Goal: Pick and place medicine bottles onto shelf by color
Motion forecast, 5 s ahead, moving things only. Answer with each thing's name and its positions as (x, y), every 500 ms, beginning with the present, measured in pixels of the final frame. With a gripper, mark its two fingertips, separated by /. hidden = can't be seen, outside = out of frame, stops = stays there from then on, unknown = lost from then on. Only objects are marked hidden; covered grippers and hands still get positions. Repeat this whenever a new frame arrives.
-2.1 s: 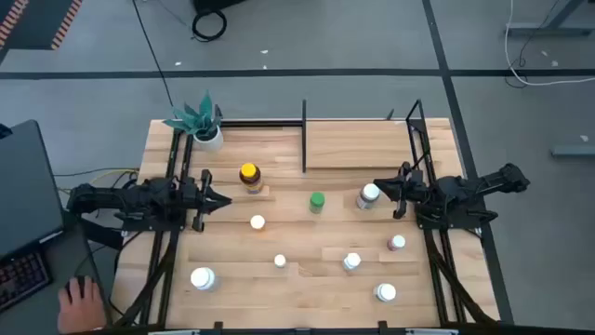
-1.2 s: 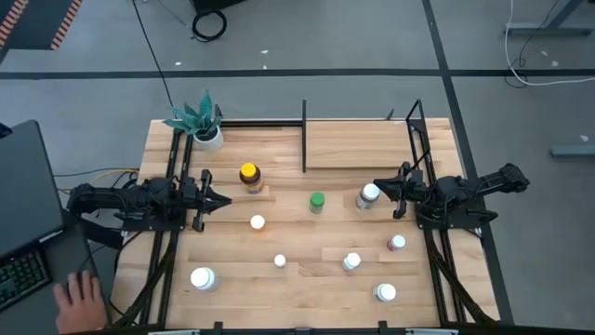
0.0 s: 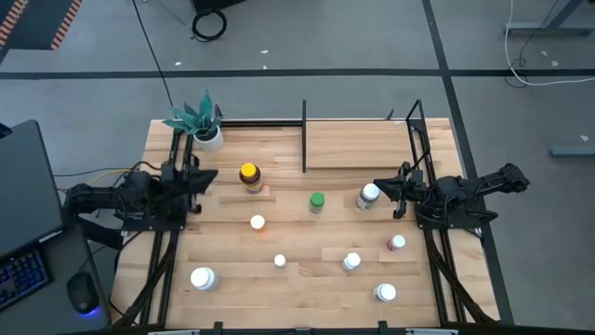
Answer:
robot's left gripper: (218, 168)/(218, 169) (229, 142)/(230, 144) (244, 123)/(245, 124) (235, 112)/(236, 113) (236, 116)/(243, 122) (222, 112)/(233, 121) (224, 120)/(234, 128) stops
robot's right gripper: (373, 182)/(373, 181) (373, 181)/(373, 180) (384, 161)/(384, 160) (404, 142)/(404, 142) (388, 139)/(393, 134) (364, 180)/(370, 172) (367, 197)/(375, 189) (364, 196)/(379, 184) (364, 199)/(378, 188) (363, 198)/(376, 188) (366, 193)/(376, 184)

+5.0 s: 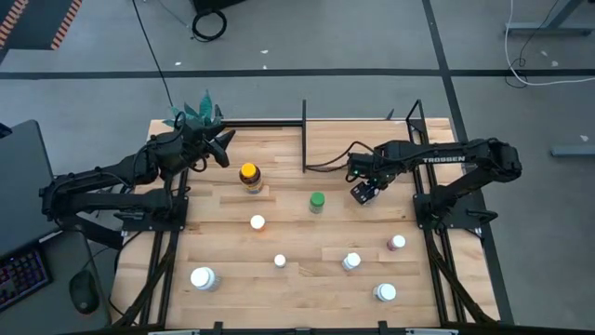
gray bottle with white cap: (369, 194) (373, 165) hidden hidden hidden hidden hidden (390, 124) stops
robot's left gripper: (227, 124)/(235, 130) (227, 124)/(235, 130) (227, 124)/(235, 130) (227, 126)/(235, 132) (231, 131)/(238, 137) (233, 135)/(239, 141) stops
robot's right gripper: (366, 193)/(376, 184) (369, 165)/(380, 157) (386, 141)/(395, 131) (393, 129)/(400, 117) (389, 130)/(398, 120) (388, 119)/(400, 112) (388, 123)/(400, 116) (387, 123)/(399, 117) (385, 124)/(399, 117) (387, 126)/(402, 118) (375, 146)/(388, 137)

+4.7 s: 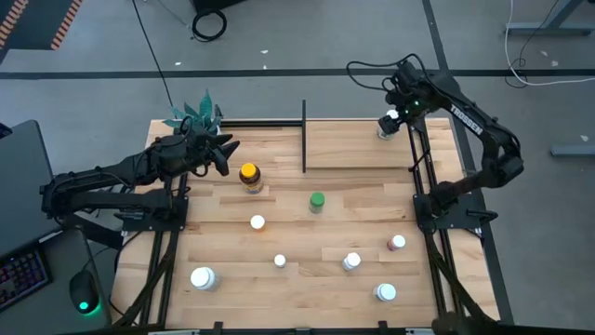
green-capped bottle: (317, 203) (317, 203) (317, 203) (317, 203) (317, 203) (317, 203) (317, 203) (318, 203) (324, 201) (330, 192) (334, 154)
robot's left gripper: (233, 135)/(240, 142) (237, 141)/(243, 148) (245, 147)/(254, 160) (252, 138)/(261, 151) (236, 142)/(245, 156) stops
robot's right gripper: (386, 131)/(401, 123) (367, 156)/(380, 146) (360, 172)/(371, 161) (336, 191)/(348, 180) (311, 204)/(323, 193) (313, 202)/(329, 190) (310, 205)/(327, 192) (311, 204)/(327, 194) (316, 203)/(327, 195) (332, 195)/(341, 186) (333, 155)/(342, 146)

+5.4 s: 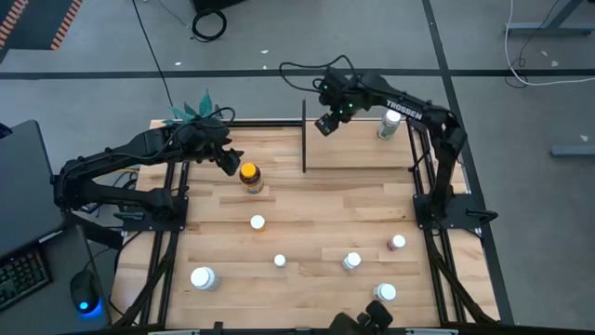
green-capped bottle: (334, 121) hidden hidden hidden (321, 127) stops
robot's left gripper: (232, 141)/(244, 152) (232, 141)/(244, 152) (232, 142)/(244, 152) (232, 142)/(244, 152) (232, 142)/(244, 152) (232, 143)/(244, 152) (229, 145)/(241, 155) (229, 145)/(241, 155) (230, 143)/(241, 156) (235, 139)/(244, 153) (241, 132)/(250, 146)
robot's right gripper: (327, 127)/(336, 120) (324, 122)/(332, 115) (323, 128)/(331, 122) (319, 128)/(328, 121) (319, 127)/(328, 121) (318, 127)/(328, 119) (326, 119)/(337, 111) (344, 152)/(355, 142) (337, 187)/(351, 178) (337, 235)/(355, 231) (345, 263)/(366, 259)

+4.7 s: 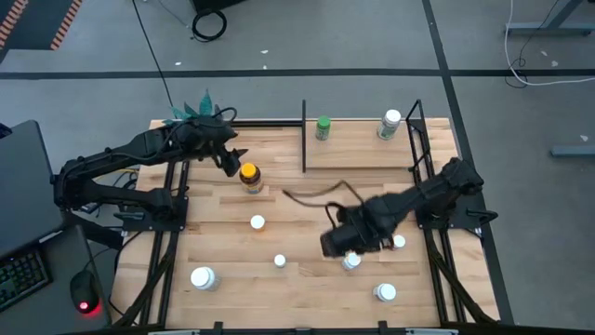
small white bottle: (351, 262) (351, 262) (351, 262) (351, 262) (351, 262) (351, 262) (351, 262) hidden (353, 161) (364, 154) (387, 148)
robot's right gripper: (341, 253)/(360, 251) (345, 261)/(368, 254) (345, 264)/(366, 255) (344, 264)/(361, 257) (347, 265)/(361, 258) (350, 266)/(362, 260) (348, 262)/(358, 256) (341, 224)/(351, 219) (345, 176)/(354, 171) (370, 156)/(379, 150) (388, 151)/(396, 144)

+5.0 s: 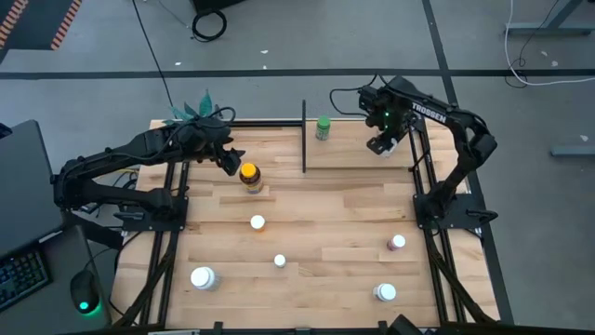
small white bottle: (387, 148) (393, 151) (396, 148) (398, 150) (398, 153) (397, 152) (396, 152) hidden hidden hidden hidden
robot's left gripper: (234, 140)/(245, 151) (234, 141)/(246, 151) (234, 145)/(245, 156) (233, 145)/(245, 156) (232, 146)/(244, 157) (232, 146)/(244, 157) (231, 147)/(243, 158) (231, 148)/(243, 158) (229, 148)/(240, 160) (242, 158)/(254, 168) (244, 168)/(255, 178)
robot's right gripper: (388, 151)/(396, 144) (396, 155)/(399, 146) (398, 145)/(401, 136) (403, 152)/(407, 144) (401, 152)/(406, 144) (400, 154)/(405, 146) (399, 156)/(407, 145) (398, 159)/(410, 150) (386, 174)/(398, 165) (377, 180)/(388, 171) (375, 175)/(387, 166)

